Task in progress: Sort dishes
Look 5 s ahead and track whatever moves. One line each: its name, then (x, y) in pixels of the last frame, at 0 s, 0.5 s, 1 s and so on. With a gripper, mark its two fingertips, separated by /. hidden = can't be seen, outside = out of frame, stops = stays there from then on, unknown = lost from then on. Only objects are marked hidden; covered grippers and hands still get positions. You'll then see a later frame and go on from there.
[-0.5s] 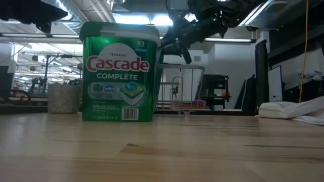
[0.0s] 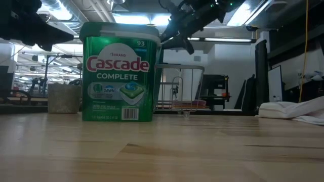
teal plate: (151, 76) (160, 79) (169, 81) (172, 82) stops
robot's left gripper: (73, 37)/(73, 37) (76, 37)/(76, 37) (77, 38)/(77, 38) (73, 42)/(73, 42) (73, 43)/(73, 42) (73, 43)/(73, 43) (73, 47)/(73, 47) (74, 53)/(73, 53) (74, 56)/(74, 56) stops
robot's right gripper: (158, 38)/(161, 43) (181, 28)/(184, 32) (210, 25)/(214, 28) (228, 42)/(231, 46) (235, 52)/(236, 57) (236, 61)/(237, 66) (240, 66)/(241, 71) (239, 46)/(239, 52) (248, 28)/(245, 35) (260, 35)/(256, 42) (260, 40)/(256, 46)

